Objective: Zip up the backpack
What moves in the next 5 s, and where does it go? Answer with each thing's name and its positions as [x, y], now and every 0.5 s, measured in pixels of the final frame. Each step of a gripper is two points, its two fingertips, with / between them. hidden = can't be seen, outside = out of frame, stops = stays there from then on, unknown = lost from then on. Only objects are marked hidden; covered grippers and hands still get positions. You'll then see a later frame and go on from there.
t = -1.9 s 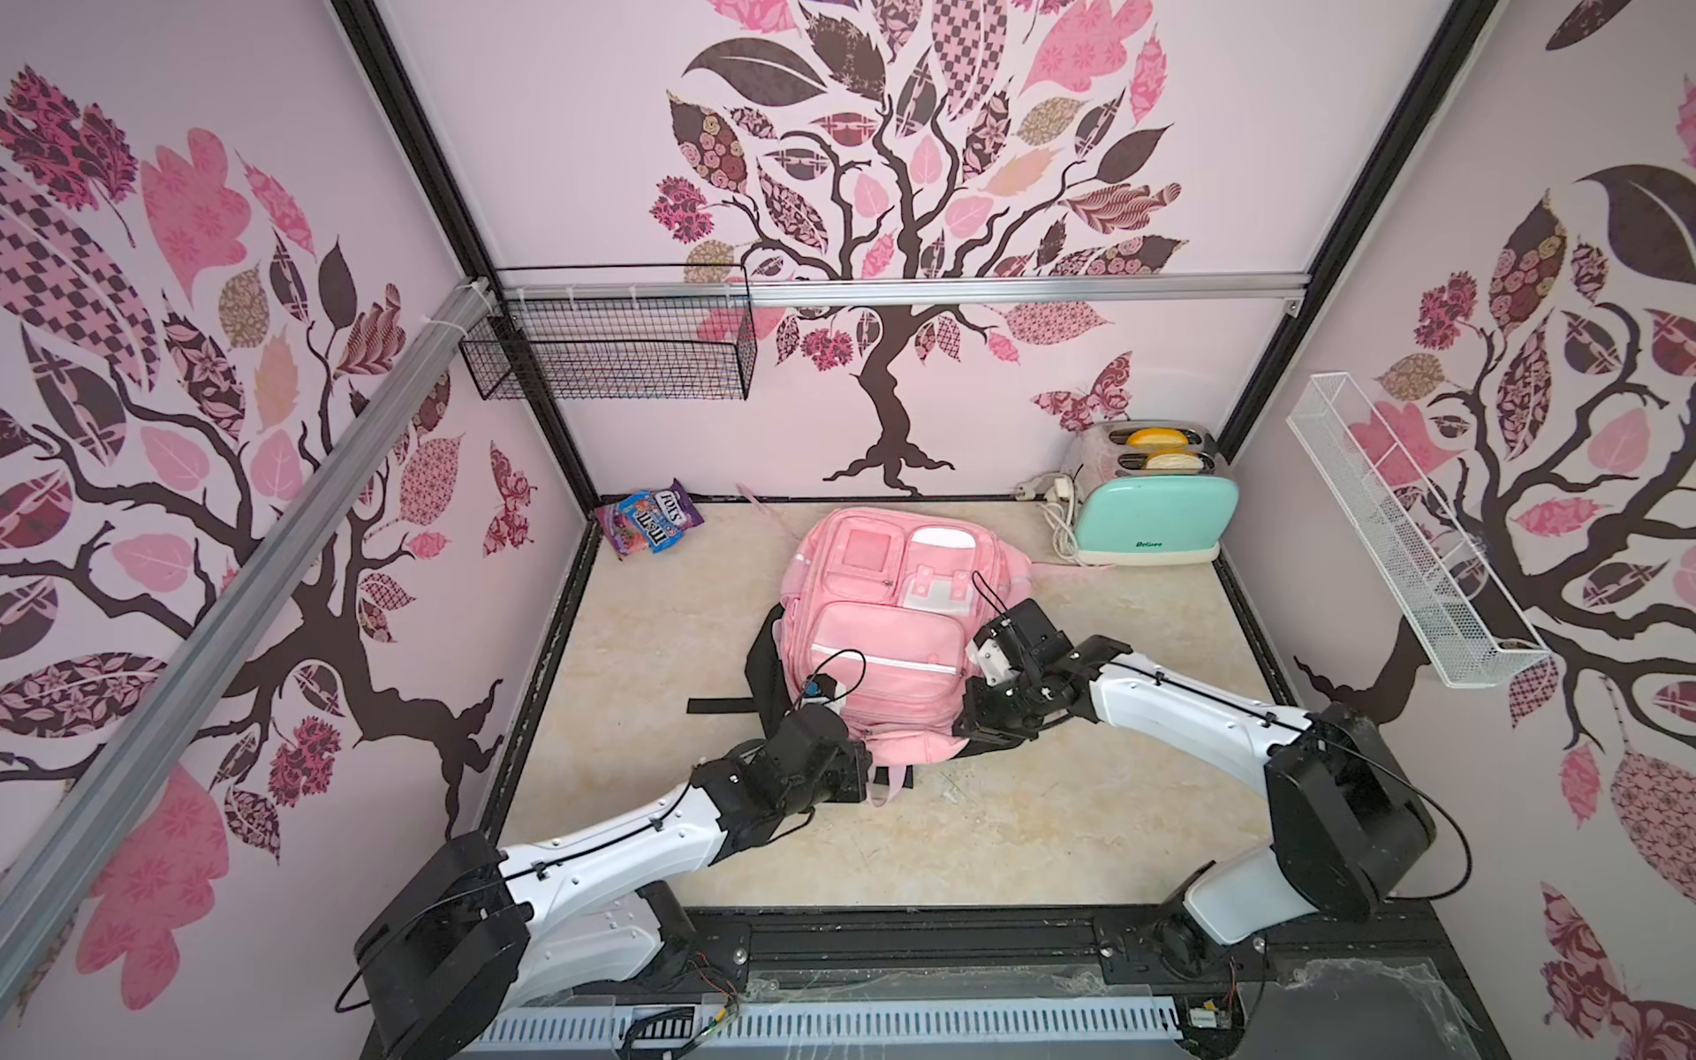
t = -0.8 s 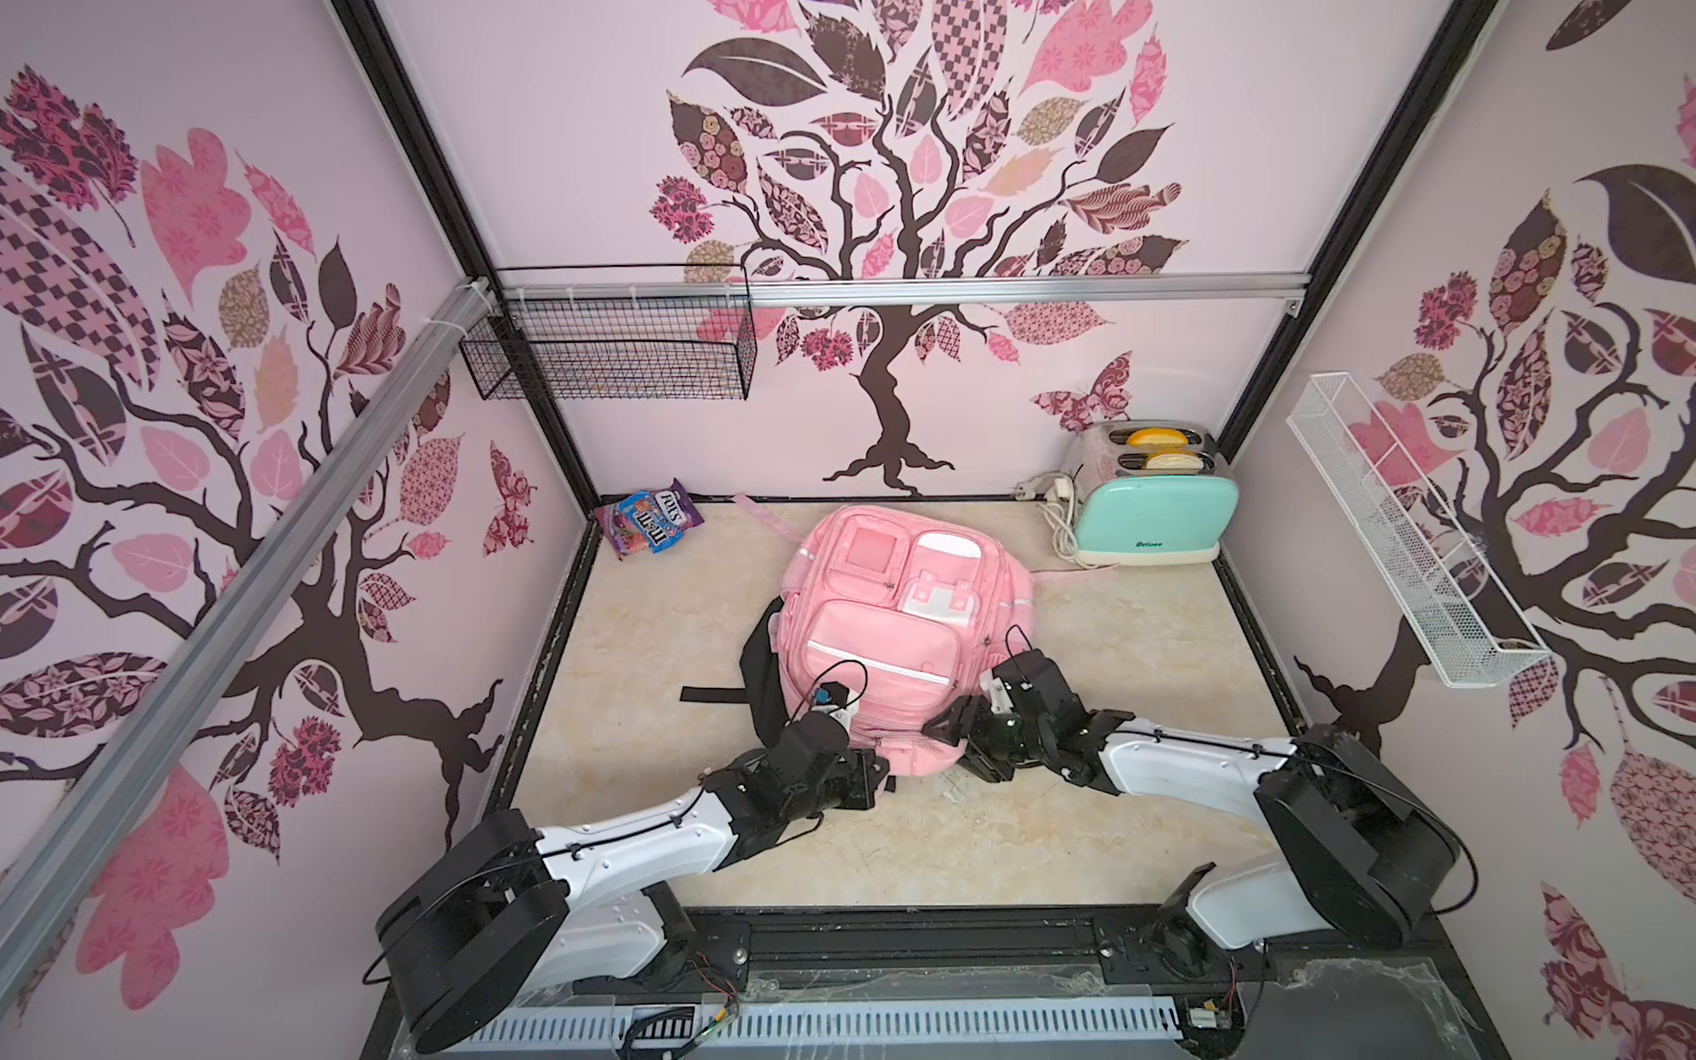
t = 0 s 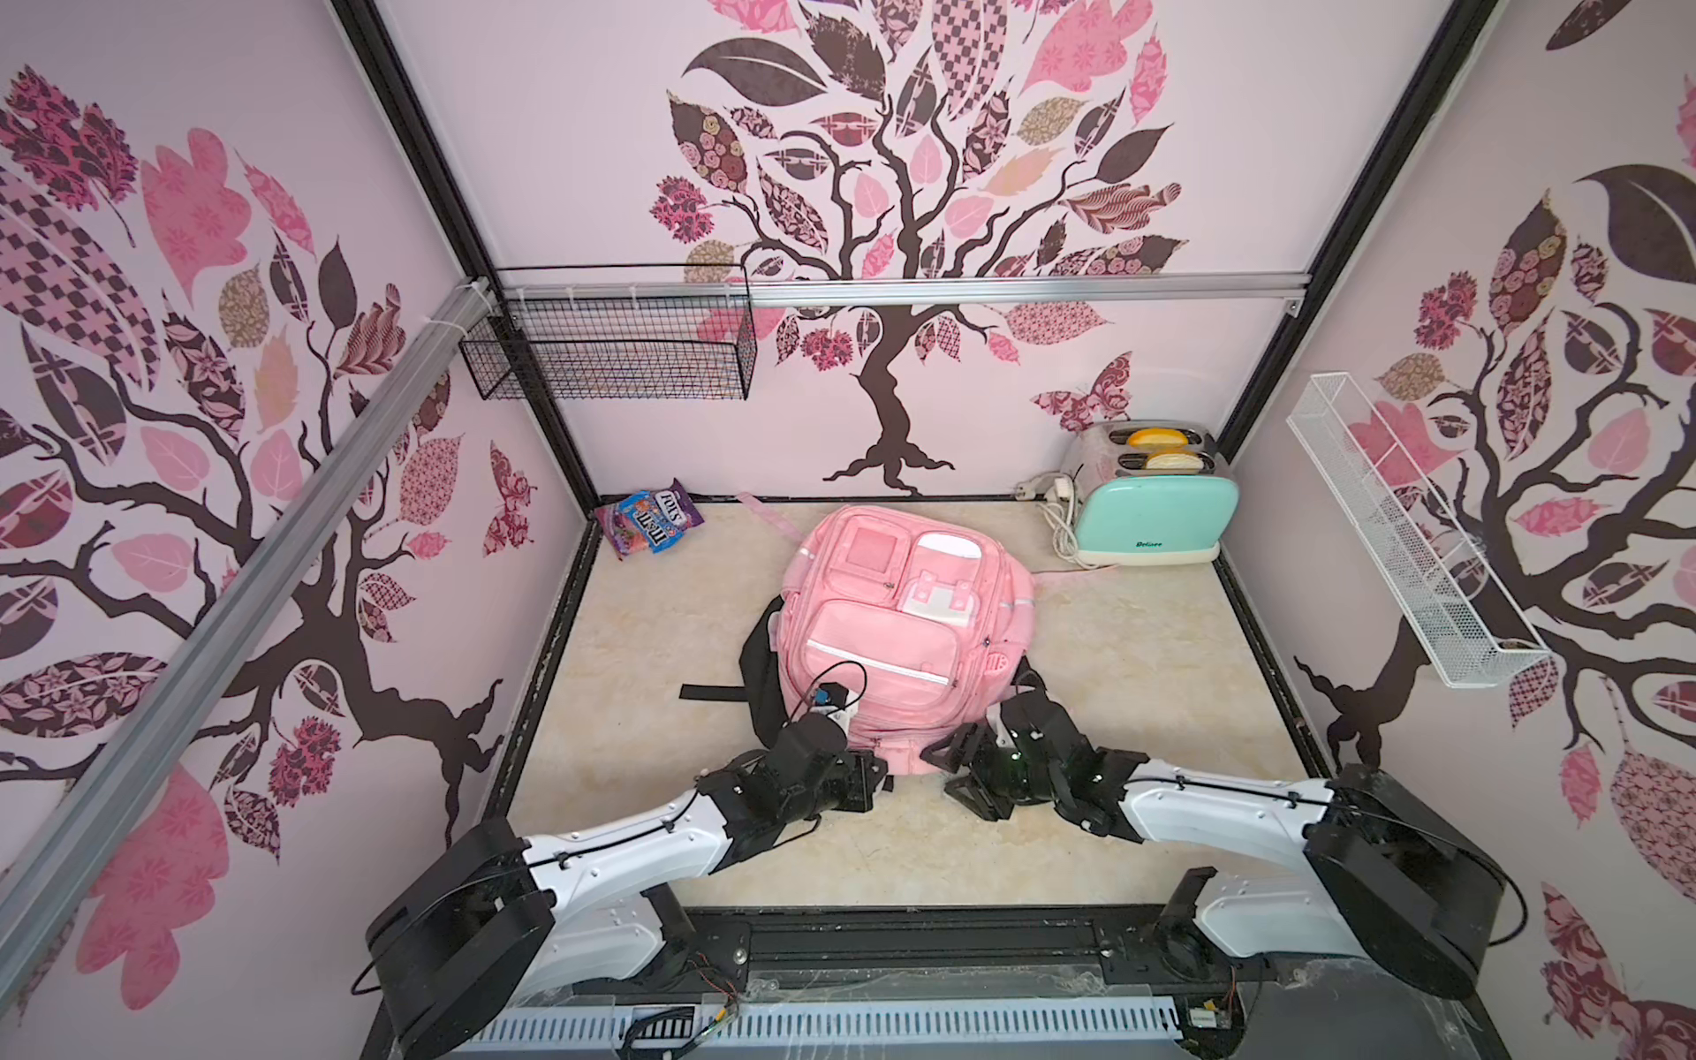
pink backpack: [893, 636] [893, 636] [891, 634] [860, 633] stops
robot's right gripper: [921, 755]/[943, 788] [899, 741]/[912, 776] [895, 748]/[899, 758] [886, 740]/[889, 742] [909, 744]/[912, 746] [918, 737]/[922, 739] [925, 734]/[928, 735] [935, 733]/[938, 735] [934, 736]/[962, 764] [907, 742]/[929, 770] [916, 744]/[919, 746]

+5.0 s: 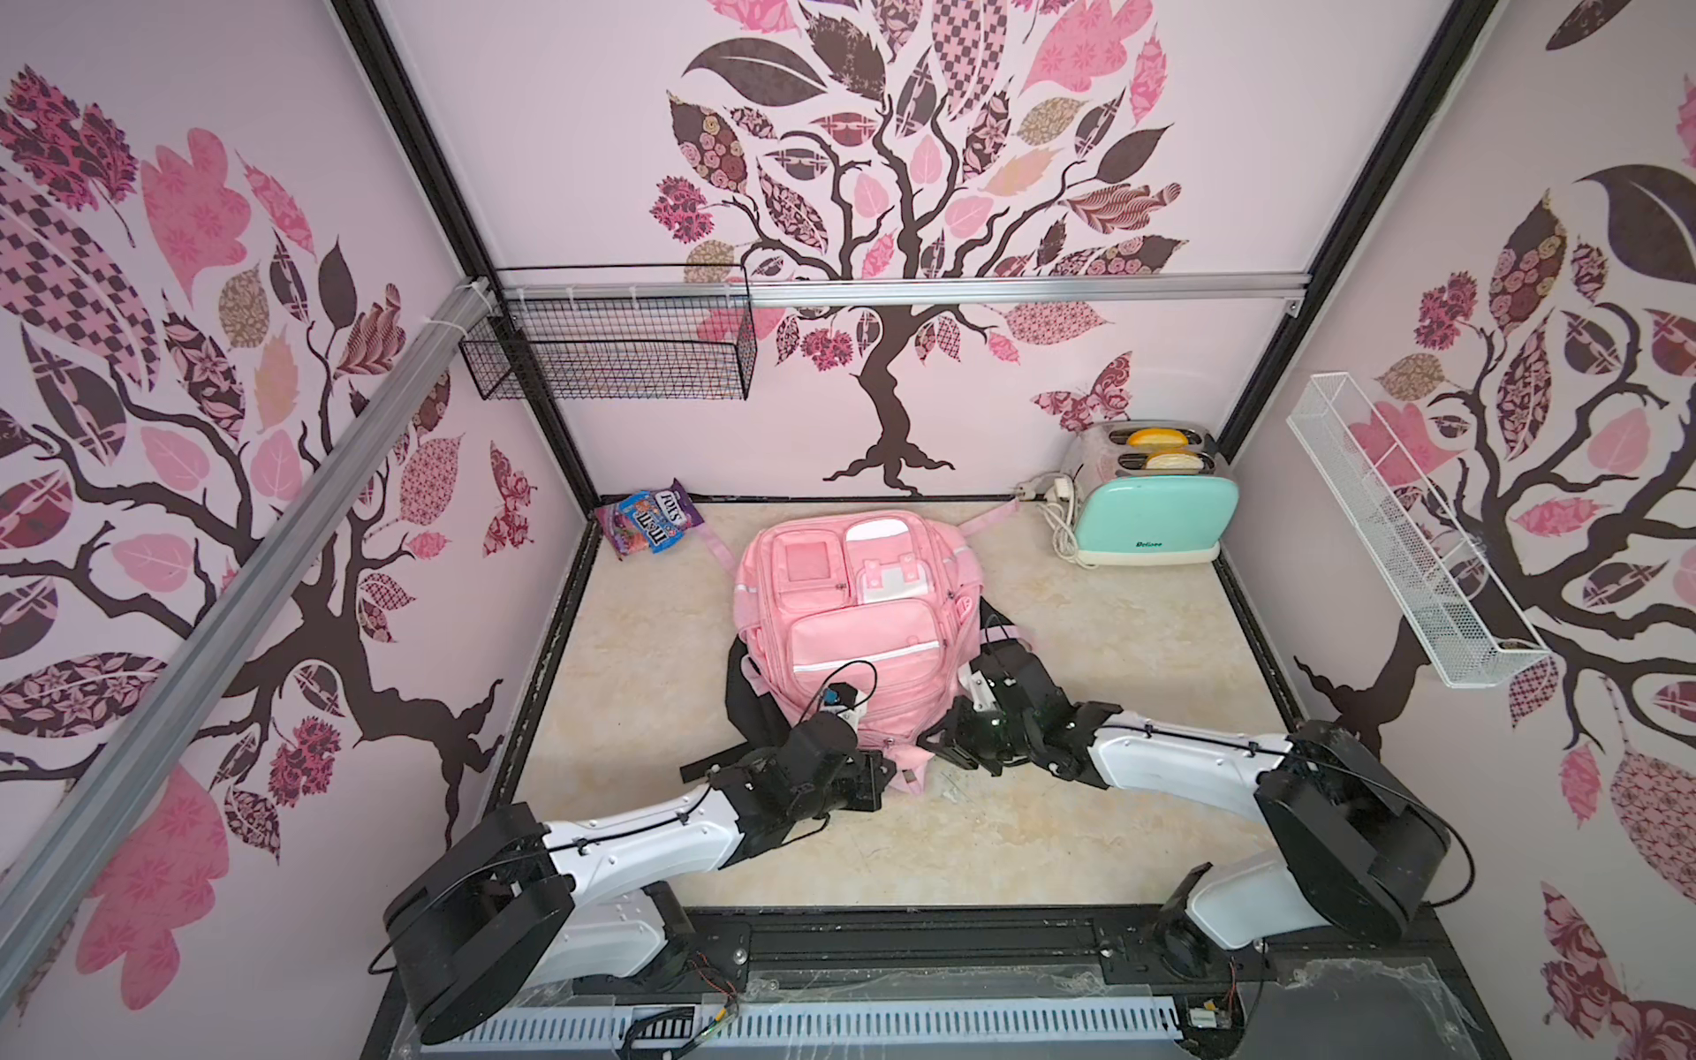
robot's right gripper: [917, 743]/[920, 745] [936, 735]/[940, 737] [926, 737]/[947, 753] [906, 742]/[934, 771] [901, 746]/[930, 779] [899, 741]/[923, 769] [895, 743]/[898, 745] [901, 736]/[905, 737] [923, 729]/[927, 731] [933, 735]/[953, 748] [895, 748]/[927, 773]

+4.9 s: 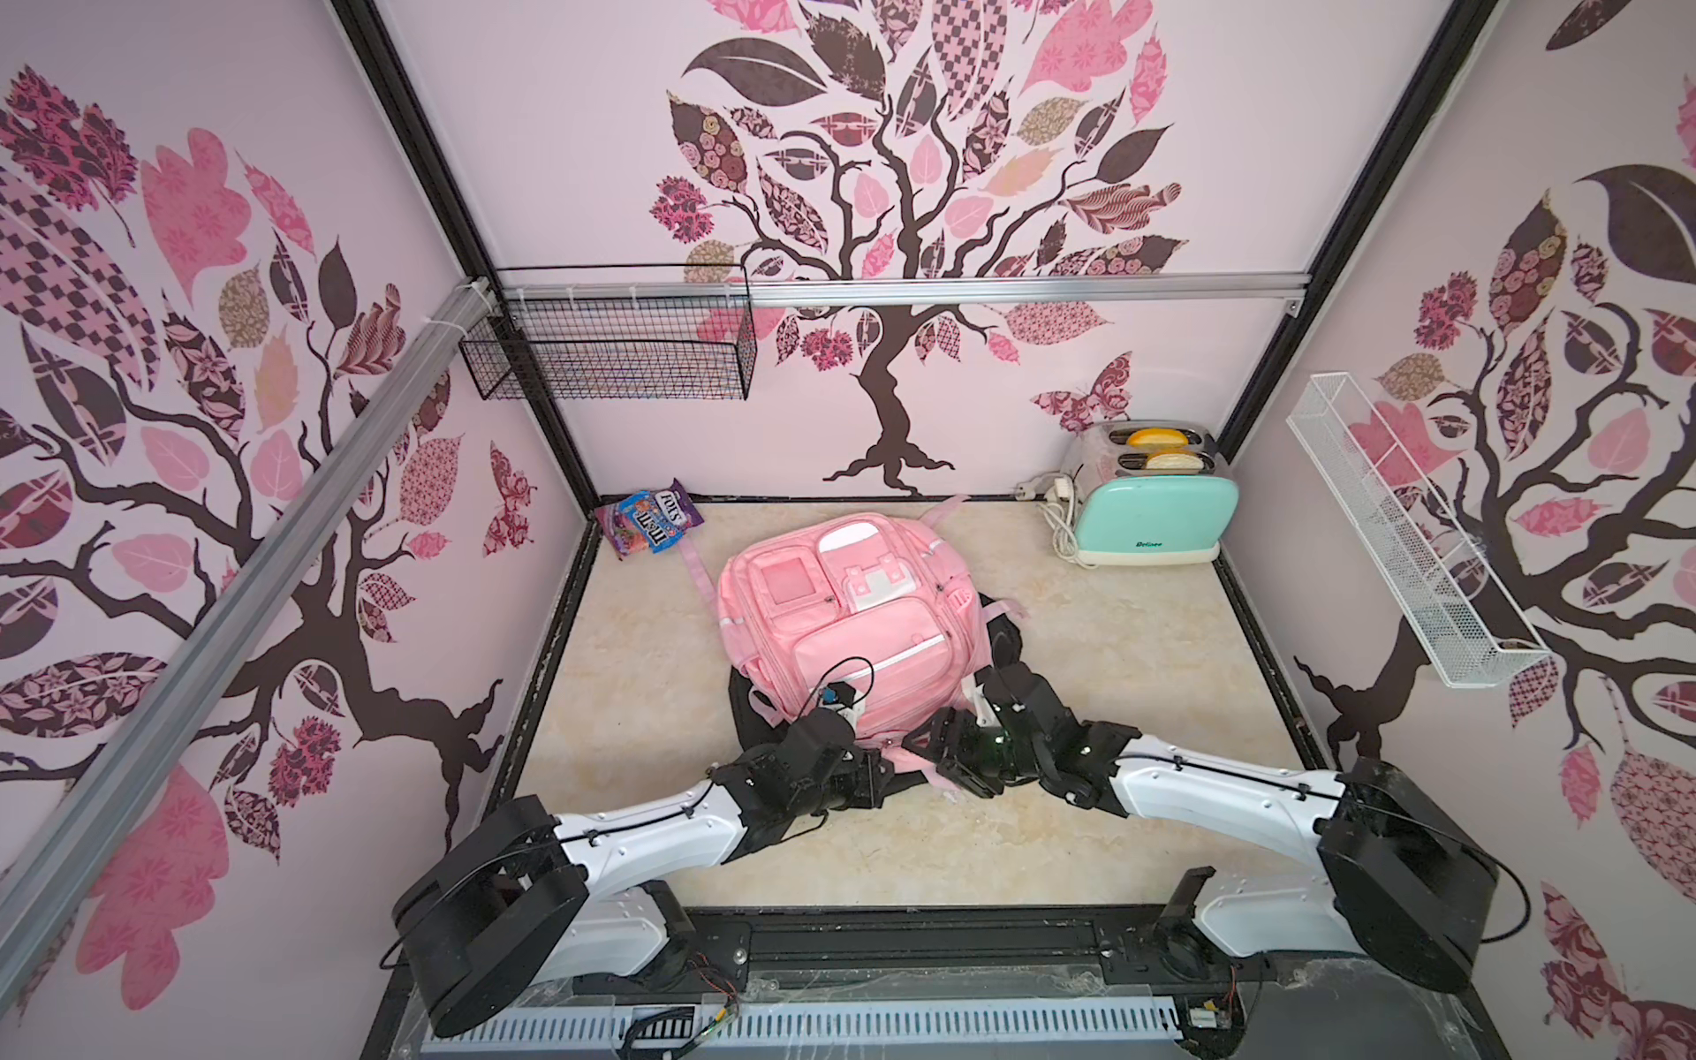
robot's right gripper: [903, 743]/[935, 768] [890, 743]/[919, 770] [907, 746]/[912, 750] [920, 733]/[923, 734] [936, 732]/[939, 734] [913, 727]/[939, 749] [897, 738]/[921, 765] [899, 733]/[920, 757] [910, 737]/[913, 740] [936, 728]/[939, 730] [937, 729]/[950, 739]

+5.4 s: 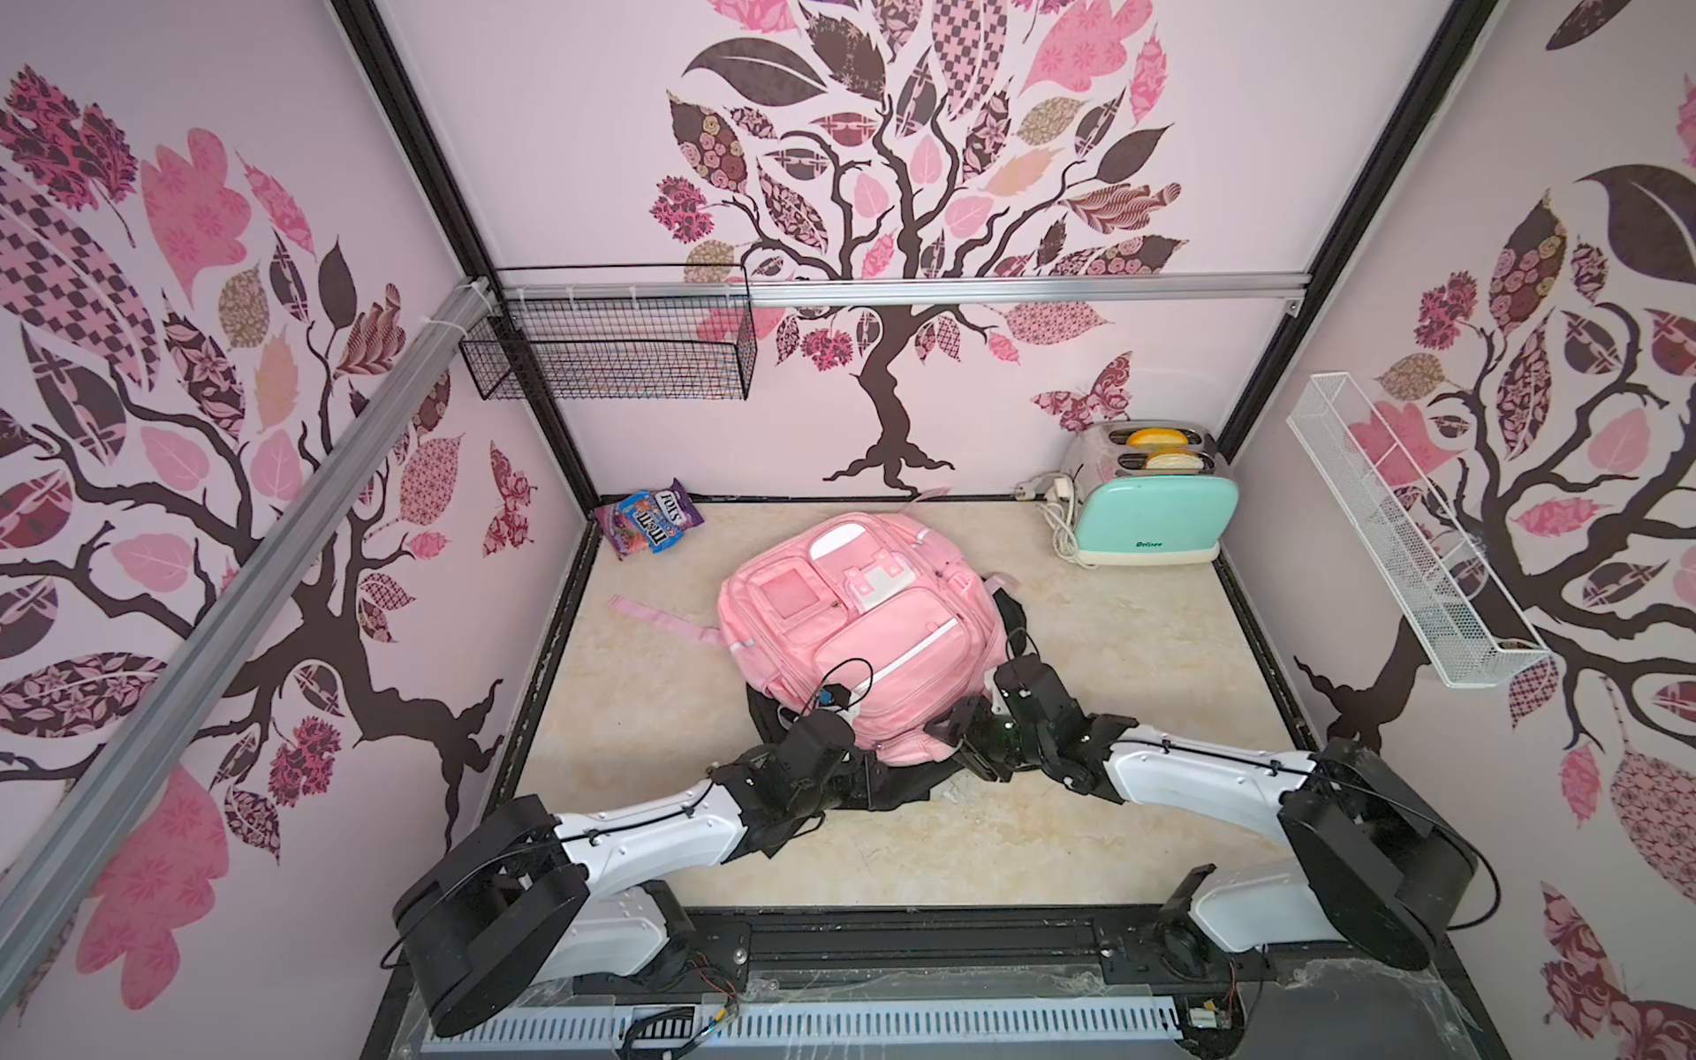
robot's left gripper: [881, 771]/[884, 771] [879, 770]/[882, 770] [874, 766]/[877, 766] [850, 751]/[853, 751] [828, 751]/[831, 750] [826, 746]/[829, 745] [806, 720]/[809, 719] [781, 704]/[784, 703] [744, 706]/[768, 698] [692, 679]/[757, 651] [662, 660]/[728, 635]
robot's right gripper: [923, 729]/[944, 751] [897, 728]/[917, 754] [906, 738]/[909, 741] [950, 722]/[954, 725] [955, 726]/[960, 728] [952, 723]/[956, 725] [962, 704]/[965, 705] [958, 698]/[962, 699] [967, 696]/[973, 699] [982, 644]/[1031, 662] [1067, 617]/[1129, 634]

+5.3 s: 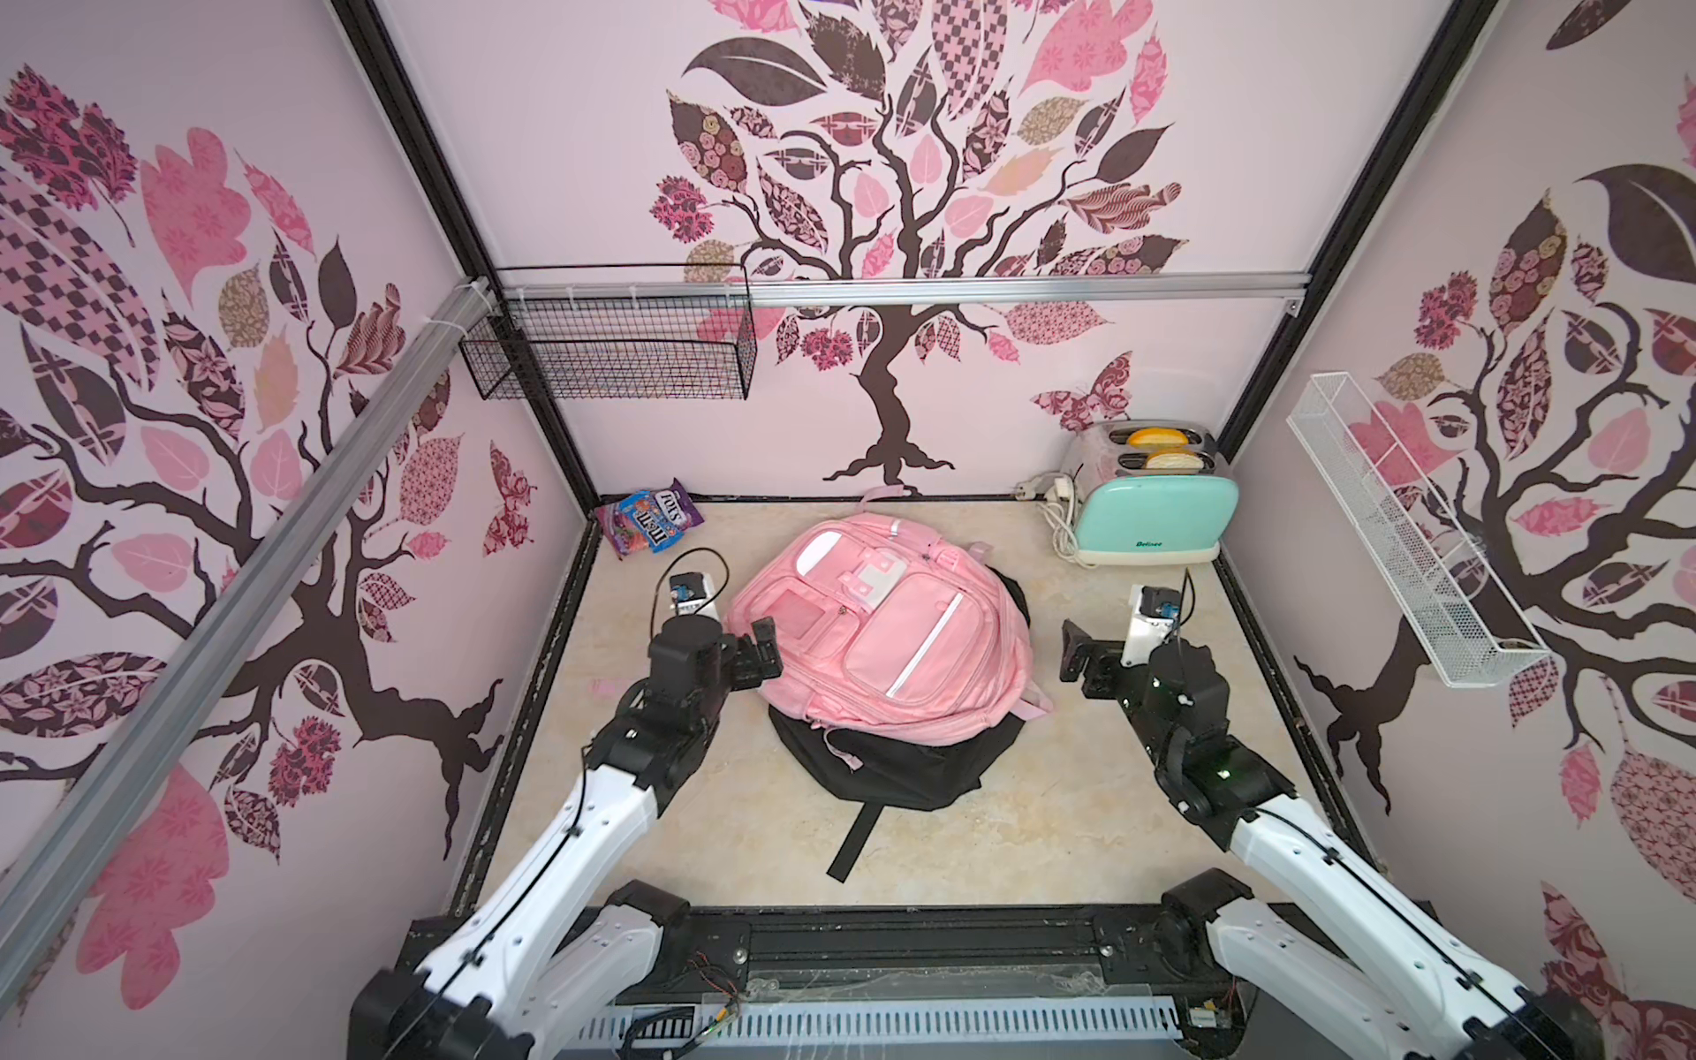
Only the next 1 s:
robot's left gripper: [700, 632]/[769, 621] [658, 661]/[725, 650] [644, 661]/[709, 653]
robot's right gripper: [1065, 623]/[1134, 626] [1094, 638]/[1166, 646] [1098, 646]/[1170, 656]

